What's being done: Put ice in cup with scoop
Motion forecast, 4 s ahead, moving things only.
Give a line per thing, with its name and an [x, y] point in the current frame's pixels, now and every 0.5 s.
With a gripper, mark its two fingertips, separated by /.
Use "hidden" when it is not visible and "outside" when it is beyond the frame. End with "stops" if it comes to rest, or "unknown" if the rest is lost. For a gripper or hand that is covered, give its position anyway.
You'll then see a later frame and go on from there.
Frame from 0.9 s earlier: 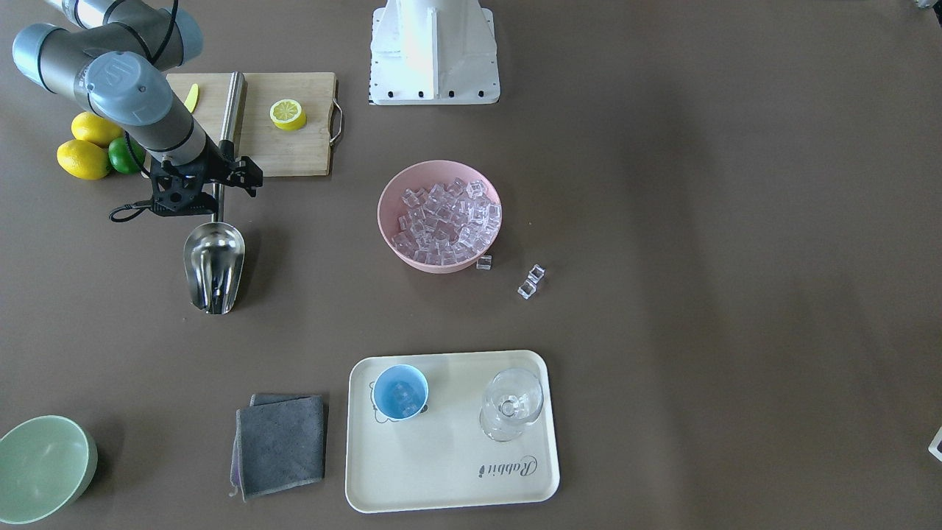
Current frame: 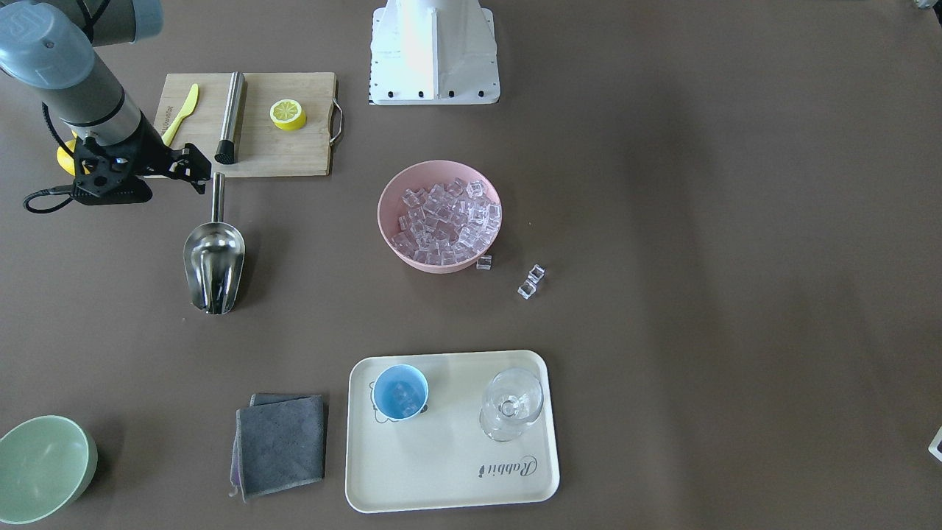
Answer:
robot's right gripper: [202, 190]/[145, 193] [98, 198]/[34, 202] outside outside outside stops

